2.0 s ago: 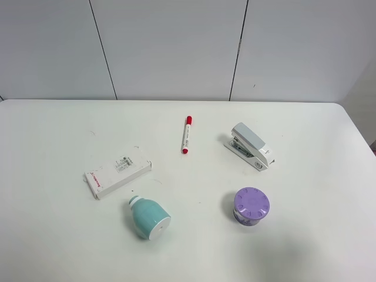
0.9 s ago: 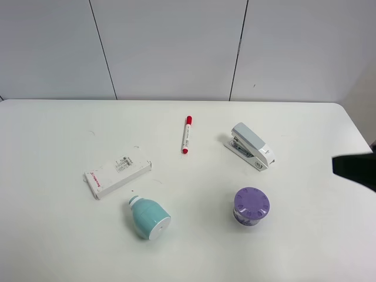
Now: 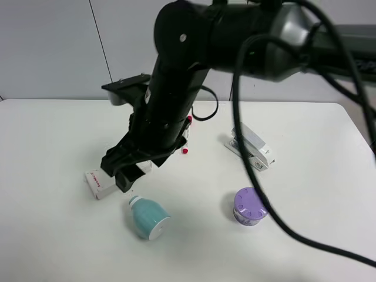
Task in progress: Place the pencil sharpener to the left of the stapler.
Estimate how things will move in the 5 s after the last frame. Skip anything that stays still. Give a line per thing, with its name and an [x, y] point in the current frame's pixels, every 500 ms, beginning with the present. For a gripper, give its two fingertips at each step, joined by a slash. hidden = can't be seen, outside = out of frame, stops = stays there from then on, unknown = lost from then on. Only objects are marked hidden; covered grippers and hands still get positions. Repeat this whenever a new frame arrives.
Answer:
black robot gripper: [125, 192]/[159, 166] [127, 221]/[162, 196] [126, 232]/[162, 206] [128, 234]/[170, 203] [133, 244]/[176, 211] [138, 245]/[178, 212] [134, 242]/[174, 210] [133, 243]/[173, 211] [134, 246]/[173, 213] [136, 243]/[171, 214] [137, 236]/[168, 213]

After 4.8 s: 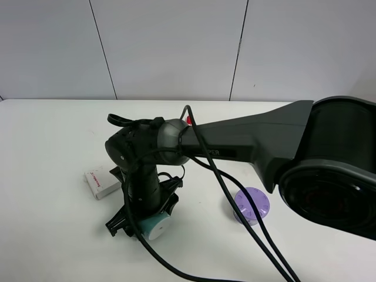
teal pencil sharpener: [150, 218] [149, 213] [158, 190] [179, 177] [225, 170] [255, 162] [248, 164] [241, 163] [236, 162] stops
black robot gripper: [138, 239]/[168, 216] [136, 233]/[168, 211] [145, 211]/[177, 188] [166, 197]/[198, 175] [210, 189]/[243, 169] [238, 179]/[271, 163] [233, 182]/[263, 164] [228, 181]/[256, 162] [225, 179]/[252, 161] [224, 182]/[253, 161] [217, 161]/[251, 142]

